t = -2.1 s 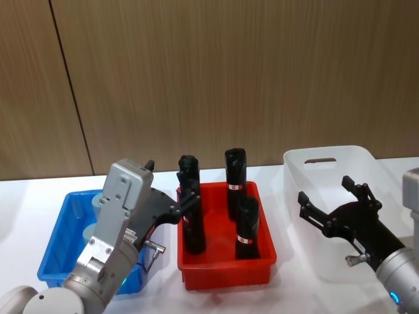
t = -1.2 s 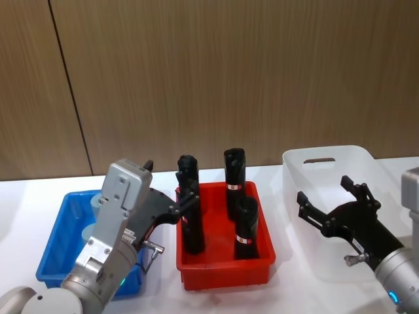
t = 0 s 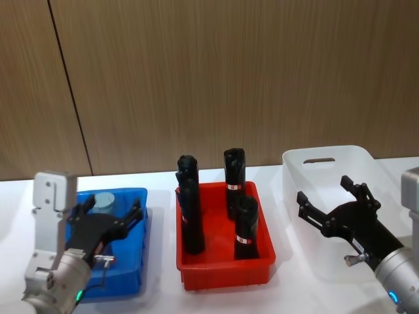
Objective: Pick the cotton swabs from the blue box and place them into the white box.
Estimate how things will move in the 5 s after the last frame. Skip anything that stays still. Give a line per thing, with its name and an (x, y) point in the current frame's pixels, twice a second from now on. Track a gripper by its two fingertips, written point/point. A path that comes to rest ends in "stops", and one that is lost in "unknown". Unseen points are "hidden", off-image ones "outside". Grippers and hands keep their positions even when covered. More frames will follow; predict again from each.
cotton swab jar with blue lid: (98, 245) (98, 245) (98, 245) (98, 245) (98, 245) (98, 245) (99, 244) (102, 239) (106, 222) (117, 202) (141, 198)
robot's left gripper: (93, 202)/(136, 206) (69, 223)/(111, 224) (58, 236)/(99, 236) (62, 238)/(101, 240) (72, 238)/(108, 241) (74, 241)/(110, 244) (78, 241)/(112, 244) (87, 237)/(110, 240) (90, 217)/(114, 221) (103, 196)/(127, 204) (128, 190)/(150, 201)

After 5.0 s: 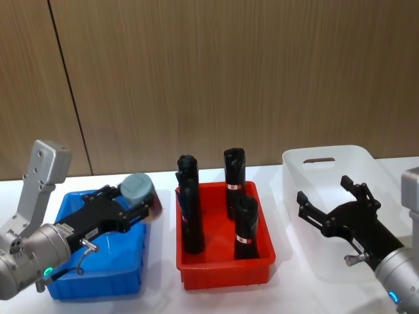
cotton swab jar with blue lid: (141, 198) (168, 211) (193, 232) (211, 252) (216, 262) (216, 266) stops
robot's left gripper: (128, 190)/(150, 201) (154, 198)/(173, 213) (181, 216)/(195, 237) (201, 236)/(209, 263) (207, 244)/(213, 273) (209, 247)/(213, 277) stops
robot's right gripper: (301, 193)/(343, 178) (301, 193)/(343, 178) (301, 193)/(343, 178) (301, 193)/(343, 178) (300, 194)/(342, 178) (293, 197)/(332, 173) (290, 213)/(322, 183) (295, 235)/(318, 203) (291, 262)/(307, 224) (272, 281)/(284, 237) (251, 290)/(263, 244)

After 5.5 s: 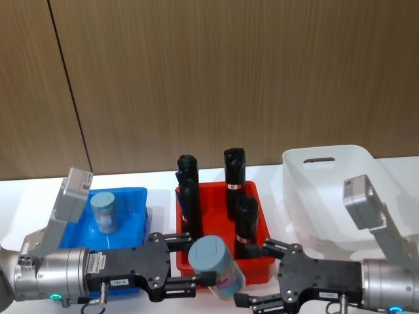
cotton swab jar with blue lid: (217, 268) (217, 268) (217, 268) (218, 267) (220, 264) (222, 260) (243, 243) (277, 213) (310, 186) (339, 170) (352, 178)
robot's left gripper: (209, 248)/(214, 278) (209, 248)/(214, 278) (209, 248)/(214, 278) (209, 248)/(214, 278) (209, 246)/(214, 281) (207, 241)/(214, 287) stops
robot's right gripper: (236, 296)/(247, 249) (222, 302)/(233, 253) (213, 302)/(223, 254) (209, 291)/(217, 257) (209, 288)/(217, 257) (212, 286)/(220, 255) (232, 267)/(242, 239) (267, 232)/(279, 209) (298, 196)/(314, 179) (326, 178)/(345, 165) (339, 178)/(365, 164)

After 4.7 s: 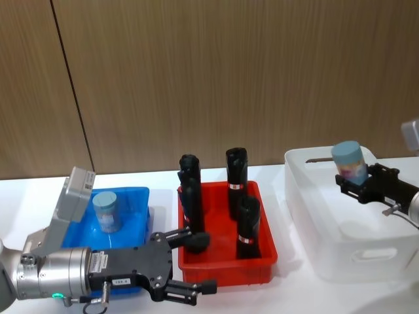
cotton swab jar with blue lid: (350, 164) (354, 187) (356, 205) stops
robot's left gripper: (207, 241)/(214, 287) (207, 241)/(214, 287) (207, 240)/(215, 285) (209, 229)/(224, 270) (206, 216)/(228, 253) (199, 204)/(227, 238) (189, 193)/(222, 222) (176, 181)/(213, 207) (160, 171)/(201, 193) (151, 167)/(194, 187) (151, 167)/(194, 186)
robot's right gripper: (336, 176)/(356, 164) (337, 180)/(368, 163) (334, 180)/(365, 163) (320, 186)/(352, 168) (308, 190)/(343, 173) (301, 193)/(340, 176) (301, 193)/(343, 178) (301, 193)/(343, 178) (301, 193)/(343, 178) (301, 193)/(343, 178) (293, 199)/(334, 182)

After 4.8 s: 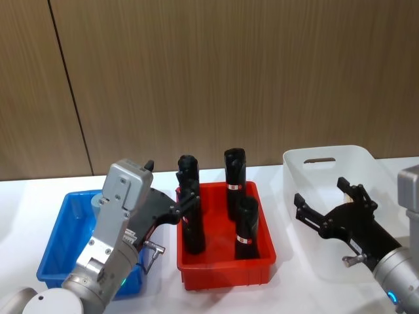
black garbage bag roll: (247, 230) (247, 230) (247, 230) (247, 230) (247, 230) (247, 230) (247, 230) (243, 228) (243, 217) (260, 187) (289, 156)
robot's right gripper: (298, 195)/(340, 179) (286, 205)/(323, 188) (270, 214)/(303, 196) (257, 218)/(287, 201) (245, 216)/(274, 200) (233, 216)/(262, 199) (225, 216)/(252, 199) (226, 209)/(241, 200) (232, 191)/(244, 184) (252, 160)/(263, 154) (285, 120)/(297, 114)

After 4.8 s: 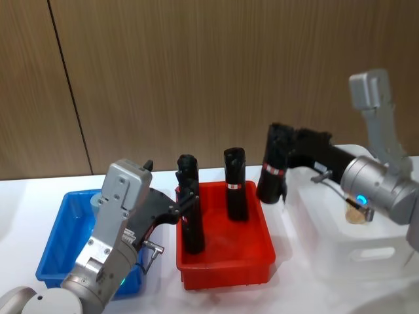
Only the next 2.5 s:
black garbage bag roll: (275, 164) (309, 144) (334, 138) (336, 165) (330, 191) (331, 191)
robot's right gripper: (269, 136)/(281, 130) (309, 104)/(322, 99) (335, 106)/(348, 102) (331, 119)/(353, 113) (319, 125)/(356, 115) (317, 125)/(353, 116)

